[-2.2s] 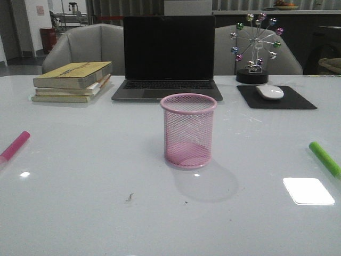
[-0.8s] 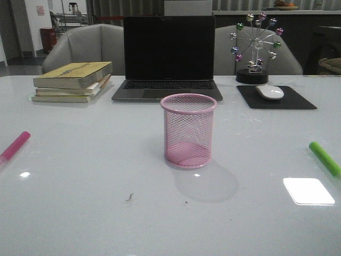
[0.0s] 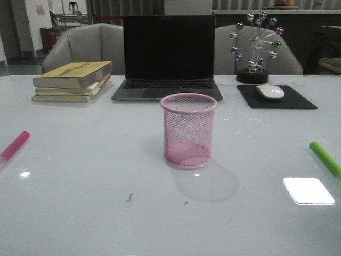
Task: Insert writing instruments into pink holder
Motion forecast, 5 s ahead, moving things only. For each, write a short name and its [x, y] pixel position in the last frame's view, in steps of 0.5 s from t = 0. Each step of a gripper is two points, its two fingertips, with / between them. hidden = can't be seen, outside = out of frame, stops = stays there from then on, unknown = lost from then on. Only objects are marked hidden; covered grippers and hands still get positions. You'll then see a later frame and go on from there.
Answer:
green highlighter pen: [328, 162] [328, 162] [328, 162] [331, 163] [335, 156] [278, 85] [219, 47] [184, 91] [187, 120] stops
right gripper: outside outside [309, 153]/[338, 151] [310, 154]/[333, 153] [313, 146]/[330, 145] outside outside [158, 71]/[164, 66] [196, 29]/[190, 16] outside outside

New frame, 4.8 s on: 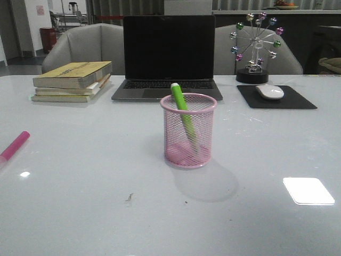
green highlighter pen: [187, 121] [187, 121] [187, 121] [187, 121] [187, 121] [187, 121] [187, 121] [182, 119] [178, 117] stops
pink highlighter pen: [12, 150] [12, 150] [12, 150] [10, 146] [7, 136] [81, 43] [185, 35] [190, 82] [193, 122] stops
left gripper: outside [9, 124]/[0, 122] [42, 147]/[5, 143] [38, 139]/[9, 138] [28, 126]/[12, 124] [95, 20]/[81, 16] [194, 12]/[182, 10] outside outside outside outside

